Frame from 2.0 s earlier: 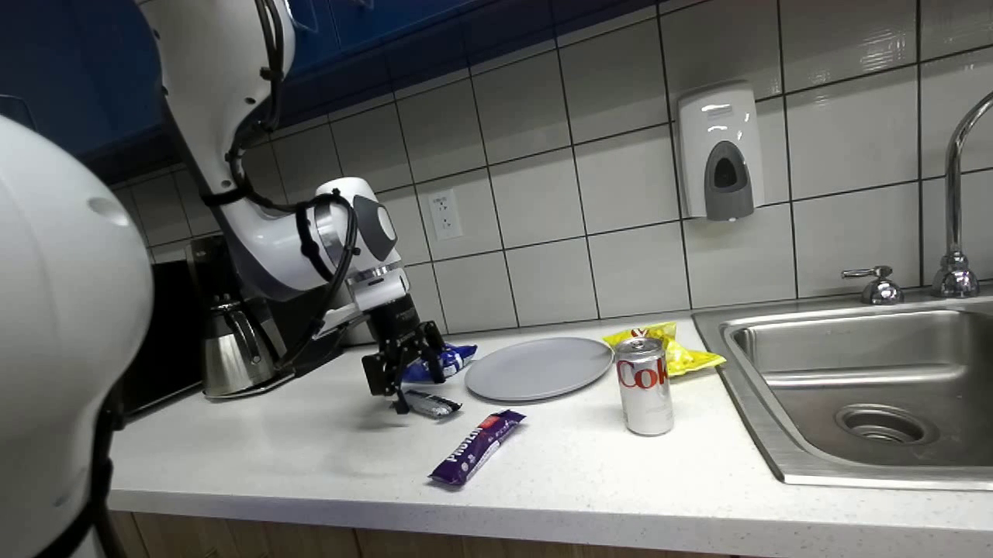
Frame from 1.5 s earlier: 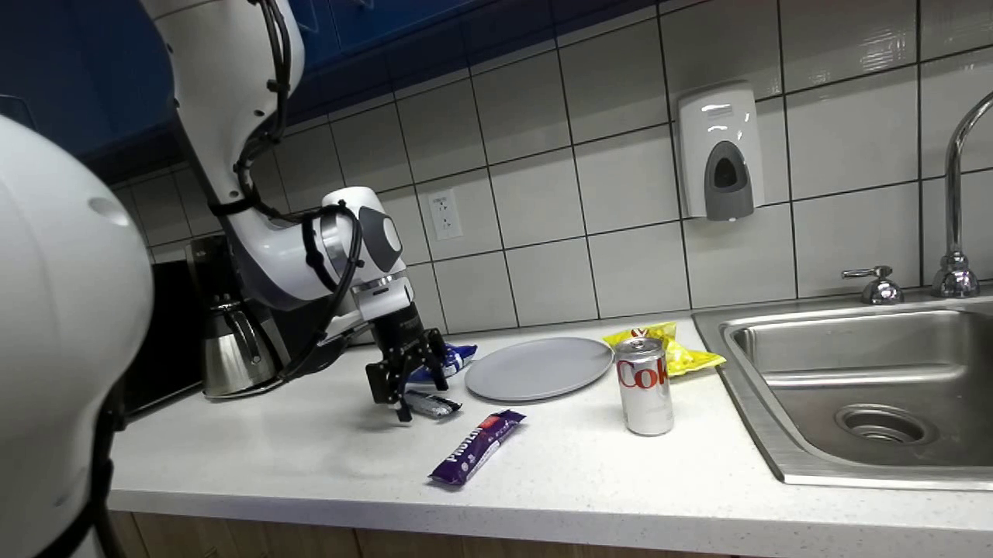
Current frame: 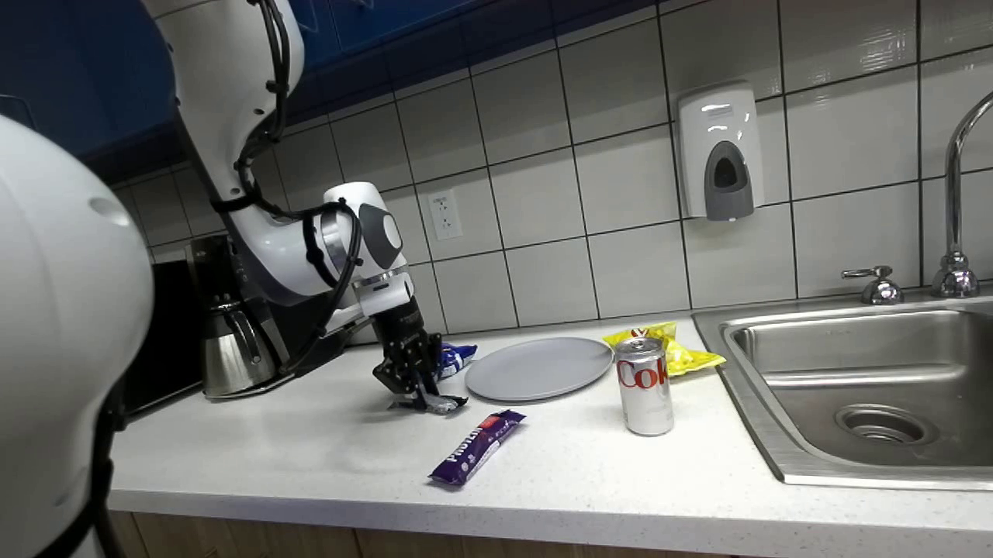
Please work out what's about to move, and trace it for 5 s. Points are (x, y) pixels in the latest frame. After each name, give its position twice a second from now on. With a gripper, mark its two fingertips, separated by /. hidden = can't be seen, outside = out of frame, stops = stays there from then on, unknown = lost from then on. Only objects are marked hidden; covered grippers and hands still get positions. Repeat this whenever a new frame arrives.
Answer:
silver and black snack bar: (428, 403) (427, 392) (433, 370) (459, 357) (486, 345) (507, 343) (522, 344) (526, 352) stops
gripper: (422, 407)/(432, 397) (419, 399)/(430, 389) (428, 378)/(438, 369) (457, 360)/(466, 352) (480, 349)/(485, 342) (508, 348)/(509, 342) (523, 348)/(523, 342) (527, 354)/(527, 348) (520, 346)/(520, 332) (509, 338)/(503, 322) (502, 344)/(485, 331)

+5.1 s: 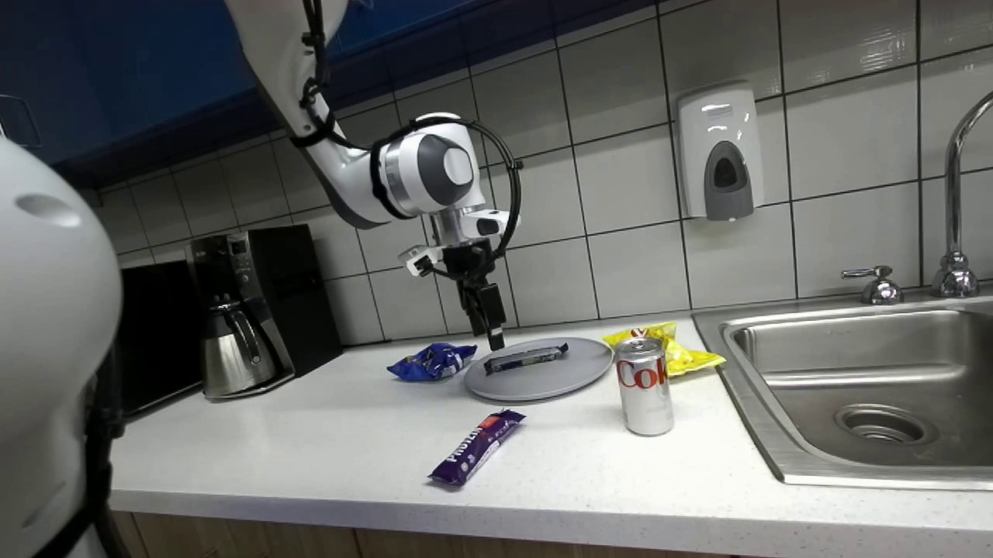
gripper: (499, 347)/(479, 335) (496, 360)/(471, 348) (496, 360)/(471, 348) (496, 360)/(471, 348) (491, 366)/(463, 352) (485, 367)/(450, 356) (485, 377)/(445, 365) (493, 401)/(450, 387) (497, 432)/(452, 415) (501, 451)/(456, 433) (507, 460)/(461, 442)

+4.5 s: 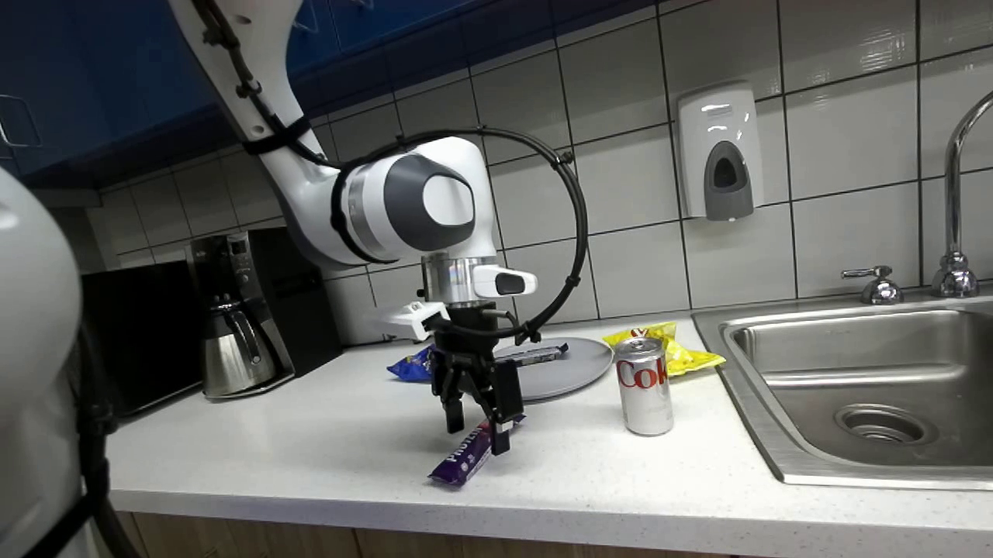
purple protein bar: (476, 446) (479, 447) (481, 448) (487, 445) (494, 418) (503, 379) (510, 358) (514, 359) (518, 364) (524, 380) (524, 380)
gripper: (500, 450)/(455, 432) (507, 460)/(461, 442) (504, 457)/(472, 445) (495, 448)/(487, 445) (501, 419)/(494, 417) (509, 378)/(502, 376) (513, 358)/(509, 355) (520, 358)/(517, 355) (518, 368)/(516, 365) (521, 366)/(511, 353) (511, 346)/(489, 330)

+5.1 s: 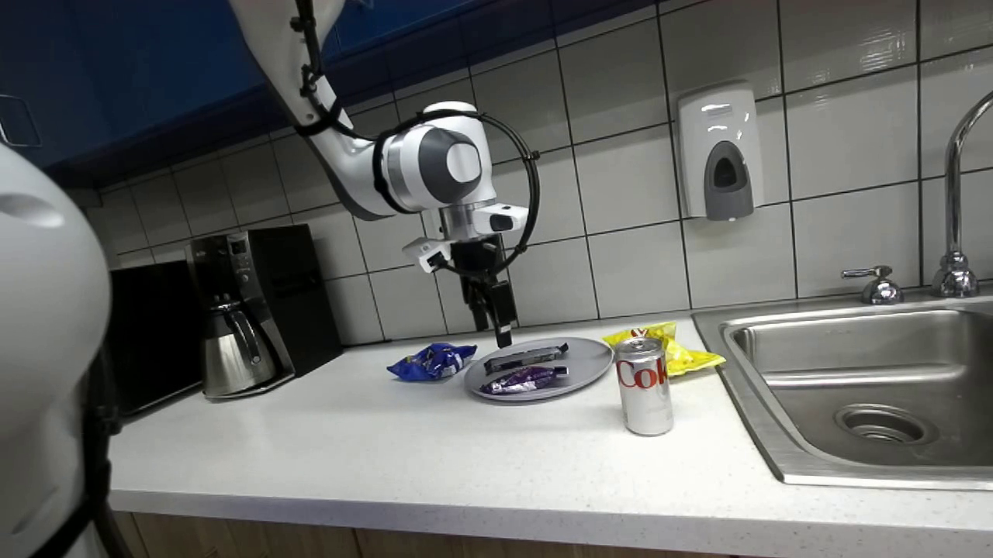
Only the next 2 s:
gripper: (506, 345)/(482, 331) (484, 342)/(453, 332) (457, 345)/(423, 335) (445, 344)/(409, 335) (445, 344)/(409, 335)

